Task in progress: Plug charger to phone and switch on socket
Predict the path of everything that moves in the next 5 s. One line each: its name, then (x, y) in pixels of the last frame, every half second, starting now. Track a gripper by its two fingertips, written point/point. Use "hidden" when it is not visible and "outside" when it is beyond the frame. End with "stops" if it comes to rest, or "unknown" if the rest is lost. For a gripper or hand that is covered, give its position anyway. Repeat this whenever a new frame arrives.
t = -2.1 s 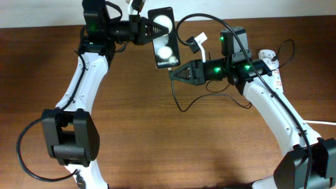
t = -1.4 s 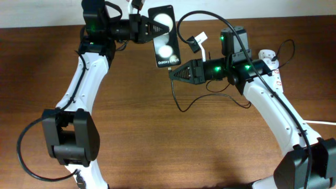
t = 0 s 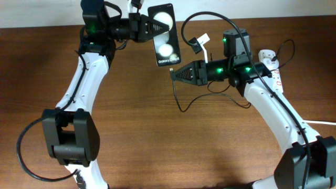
black smartphone: (164, 35) (165, 35) (166, 36) (166, 36) (166, 36) (165, 34) (165, 35) (166, 38) (165, 45) (162, 62) (159, 79)
robot's left gripper: (167, 28)/(167, 28) (169, 29)/(169, 29) (169, 29)/(169, 29) (169, 29)/(169, 29) (169, 29)/(169, 29) (168, 28)/(168, 28) (167, 27)/(167, 27) (170, 31)/(170, 31) (169, 43)/(169, 43) (162, 68)/(162, 68) (155, 76)/(155, 76)
robot's right gripper: (172, 76)/(172, 76) (172, 75)/(172, 75) (172, 74)/(172, 74) (172, 75)/(172, 75) (172, 73)/(172, 73) (171, 70)/(171, 70) (171, 69)/(171, 69) (171, 74)/(172, 73) (171, 80)/(174, 80) (177, 87)/(190, 88) (179, 89)/(193, 90)

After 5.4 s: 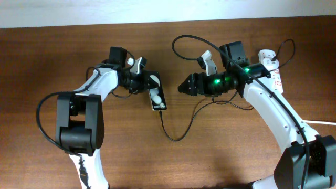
robot's left gripper: (157, 86)/(158, 85) (154, 87)/(155, 87) (152, 90)/(155, 88) (142, 95)/(150, 91) (118, 59)/(134, 56) (93, 51)/(123, 47) stops
robot's right gripper: (179, 89)/(193, 90) (180, 89)/(193, 90) (180, 89)/(194, 90) (180, 90)/(195, 91) (199, 87)/(222, 87) (224, 93)/(255, 90) (228, 100)/(259, 98) (231, 105)/(263, 102) (232, 78)/(264, 75) (238, 105)/(267, 102) (232, 114)/(258, 112)

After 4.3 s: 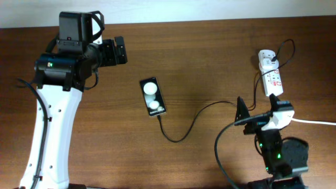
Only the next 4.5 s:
robot's left gripper: (93, 51)/(123, 47) (93, 51)/(123, 47) (93, 51)/(123, 47) (93, 51)/(123, 47) (93, 51)/(123, 47) (80, 79)/(111, 75) (83, 108)/(114, 110) (91, 116)/(120, 119) stops
robot's right gripper: (240, 98)/(270, 95) (235, 110)/(263, 107) (232, 115)/(258, 112) stops

